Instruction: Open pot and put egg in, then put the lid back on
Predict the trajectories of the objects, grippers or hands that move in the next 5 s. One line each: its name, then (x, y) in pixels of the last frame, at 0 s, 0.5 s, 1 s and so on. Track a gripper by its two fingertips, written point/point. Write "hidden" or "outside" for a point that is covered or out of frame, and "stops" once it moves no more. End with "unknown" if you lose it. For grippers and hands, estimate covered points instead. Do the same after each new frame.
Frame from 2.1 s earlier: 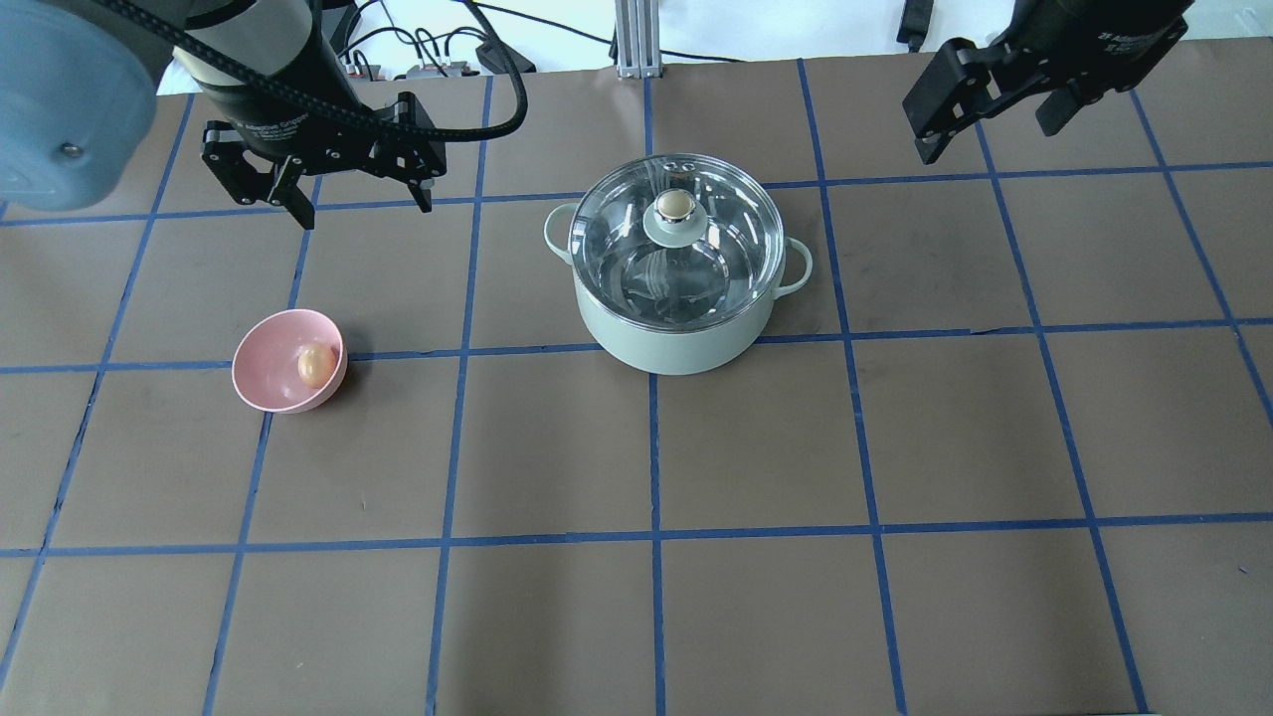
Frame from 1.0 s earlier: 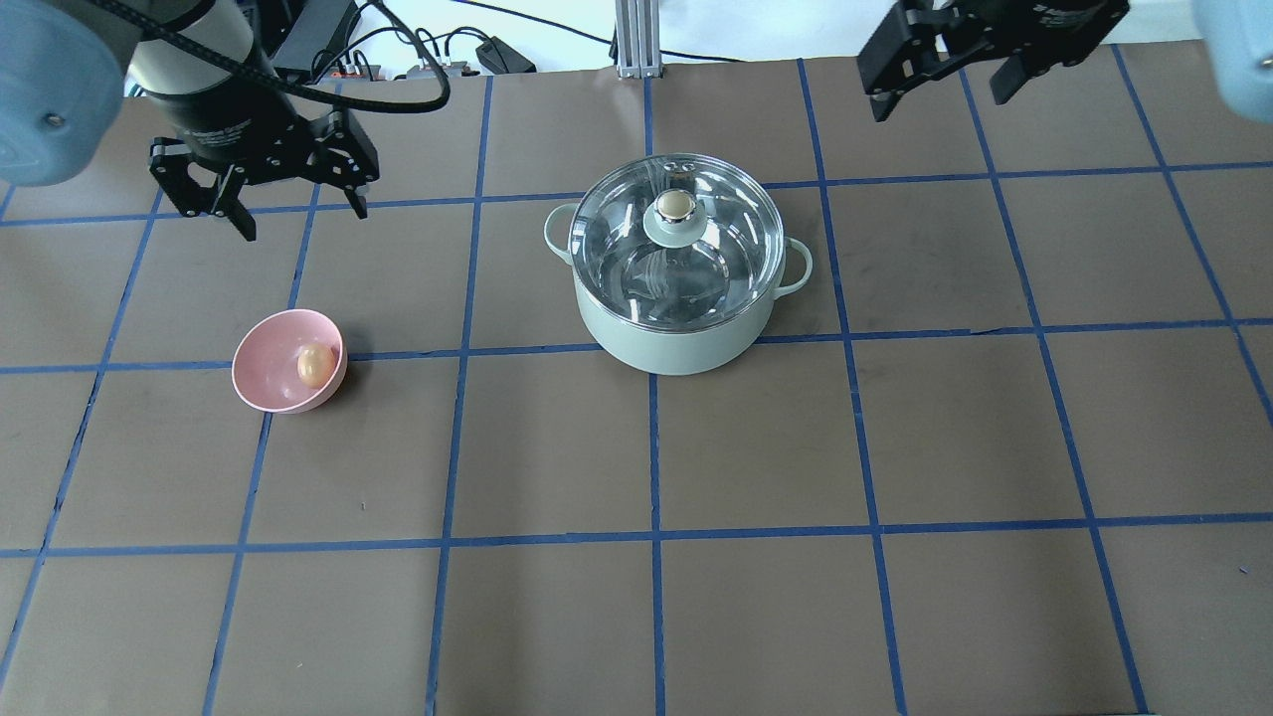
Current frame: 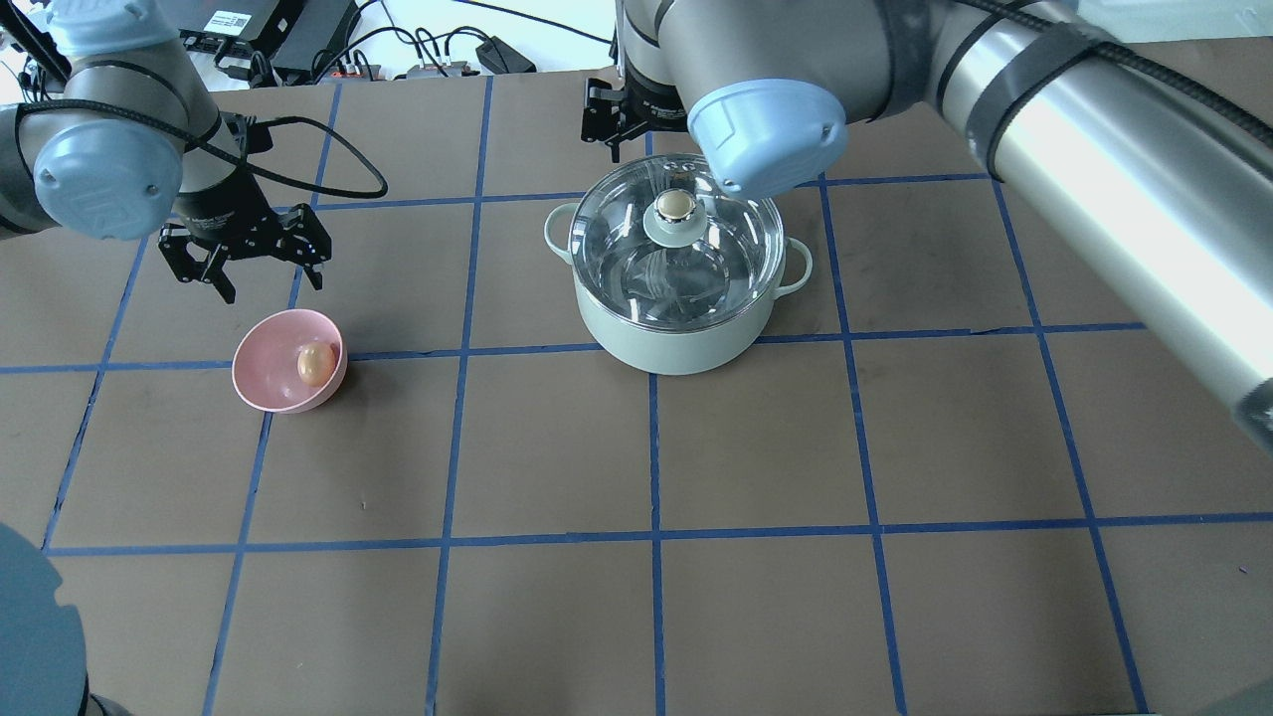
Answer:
glass pot lid: (676, 241) (676, 241) (675, 241) (695, 230) (780, 192) (868, 161) (956, 150) (1006, 153) stops
brown egg: (312, 364) (312, 364) (312, 364) (312, 364) (312, 364) (312, 364) (312, 364) (311, 365) (305, 367) (295, 363) (273, 339)
robot's left gripper: (234, 314)/(311, 303) (244, 350)/(317, 343) (243, 353)/(315, 350) (249, 355)/(319, 353) (255, 355)/(320, 356) (266, 357)/(327, 359) (272, 359)/(332, 361) (282, 364)/(334, 366) (295, 369)/(327, 370) (289, 366)/(322, 367) (259, 344)/(295, 344)
robot's right gripper: (616, 164)/(700, 170) (635, 198)/(714, 204) (644, 211)/(705, 216) (649, 208)/(691, 212) (729, 154)/(776, 156) (869, 122)/(918, 119) (970, 117)/(1019, 112) (987, 124)/(1035, 118) stops

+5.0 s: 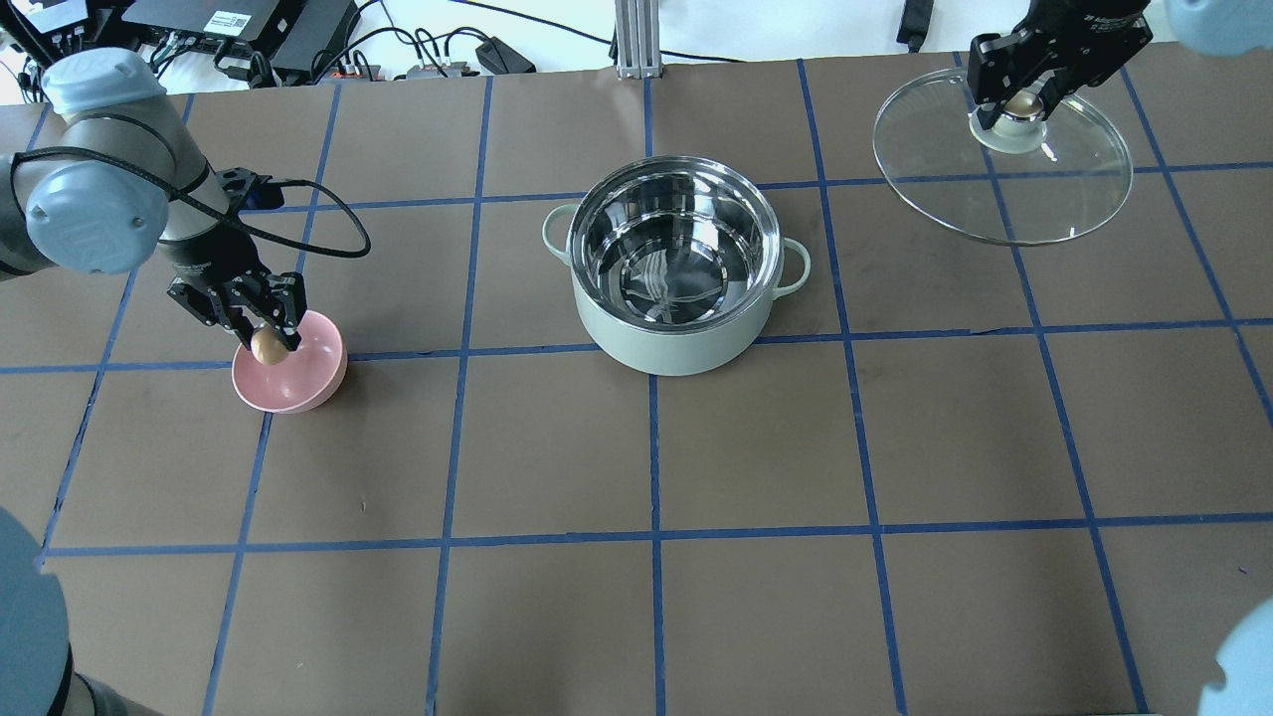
glass pot lid: (1002, 155) (1002, 155) (1002, 155) (1002, 155) (1002, 155) (1002, 155) (1002, 155) (997, 150) (951, 150) (846, 174) (742, 197)
brown egg: (268, 344) (343, 260) (531, 218) (637, 228) (670, 248) (667, 266) stops
robot's left gripper: (261, 346)/(297, 347) (334, 258)/(374, 257) (518, 210)/(557, 212) (636, 217)/(673, 221) (655, 240)/(690, 244) (651, 266)/(685, 270) (650, 272)/(684, 276) (627, 234)/(698, 241) (560, 201)/(644, 204) (448, 239)/(544, 237) (365, 272)/(471, 272)
robot's right gripper: (984, 127)/(1031, 121) (984, 127)/(1031, 121) (984, 126)/(1032, 120) (984, 126)/(1032, 120) (984, 125)/(1032, 119) (984, 125)/(1031, 119) (984, 124)/(1032, 118) (985, 122)/(1033, 116) (945, 112)/(995, 109) (827, 120)/(875, 121) (713, 142)/(759, 146)

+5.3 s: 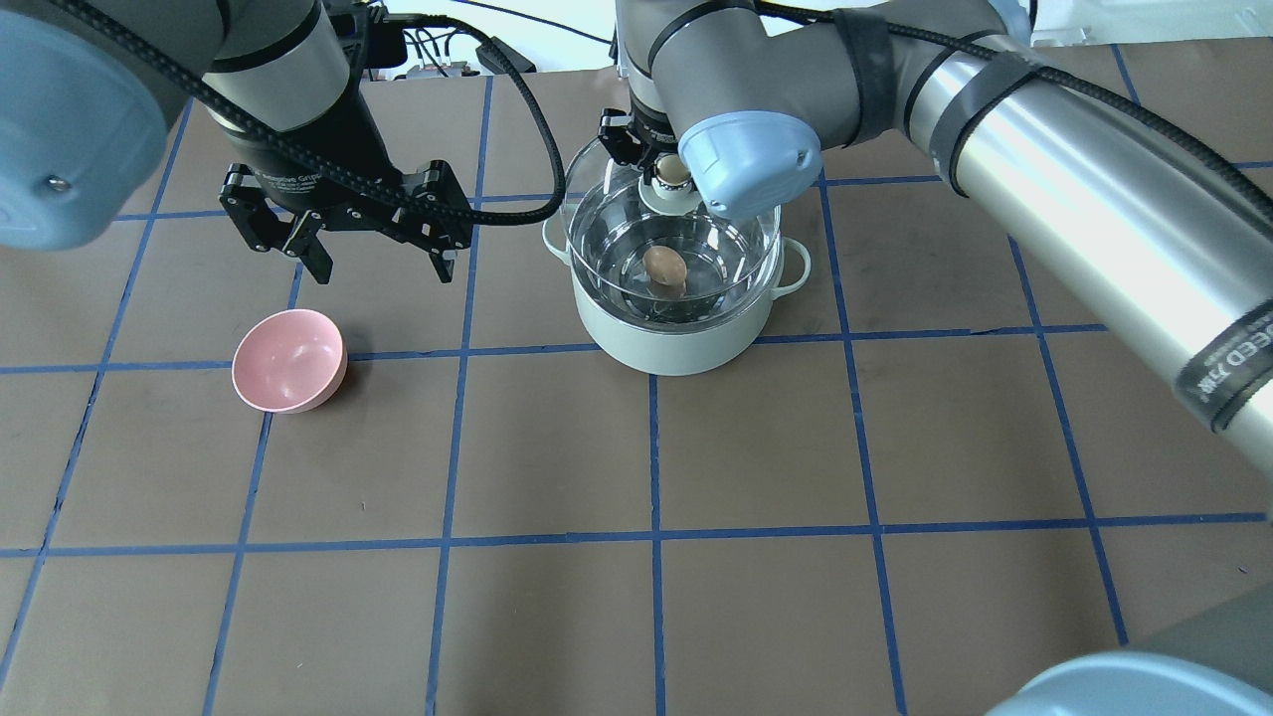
glass pot lid: (670, 213) (664, 237) stops
robot's left gripper: (336, 274)/(447, 273) (324, 277)/(435, 273) (334, 266)/(440, 261) (322, 252)/(426, 250) stops
robot's right gripper: (660, 170)/(703, 176) (643, 203)/(685, 209) (646, 211)/(687, 218) (647, 212)/(689, 218) (649, 211)/(690, 217) (649, 211)/(690, 217) (648, 212)/(693, 218) (656, 186)/(737, 193) (775, 148)/(867, 143) (874, 137)/(980, 126) (892, 144)/(1000, 128)

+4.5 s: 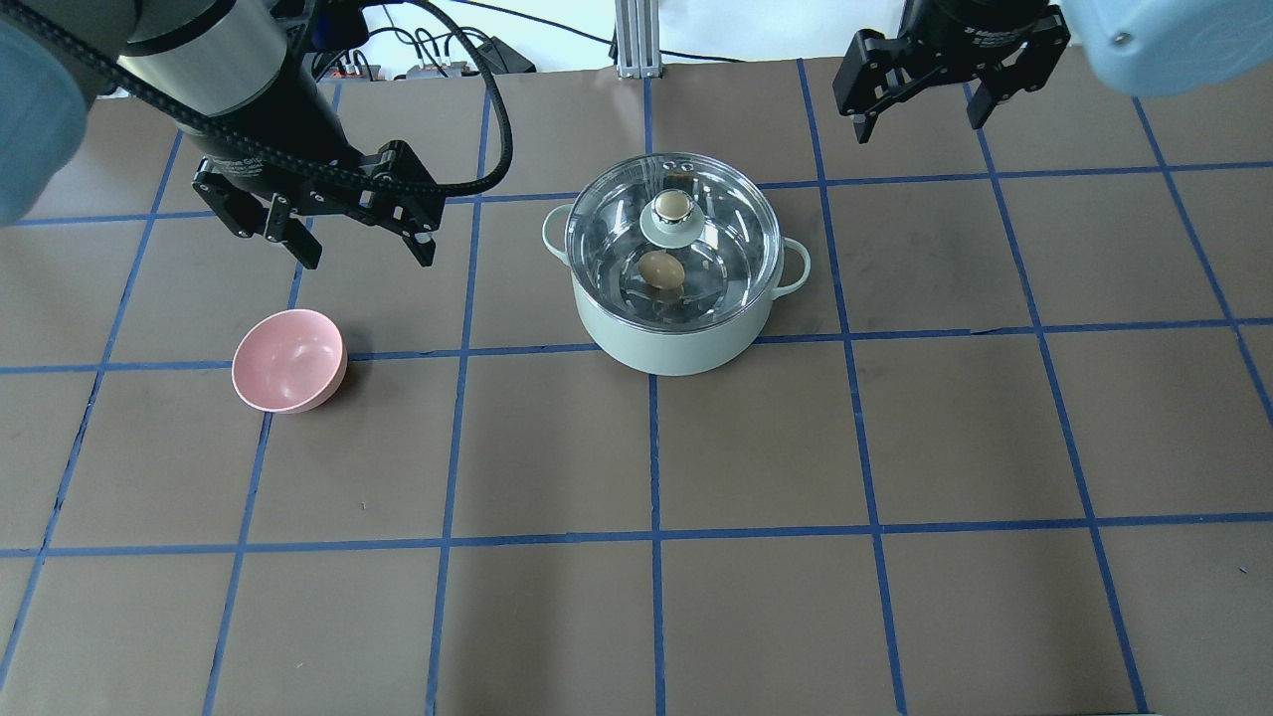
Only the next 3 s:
robot's left gripper: (323, 260)/(426, 257) (322, 261)/(426, 257) (321, 261)/(425, 258) (320, 261)/(424, 258) (319, 254)/(423, 252) (301, 226)/(408, 226) (294, 219)/(402, 221)
robot's right gripper: (871, 137)/(976, 126) (891, 144)/(1000, 129) (907, 140)/(1015, 125) (910, 145)/(1017, 130) (910, 141)/(1017, 126) stops

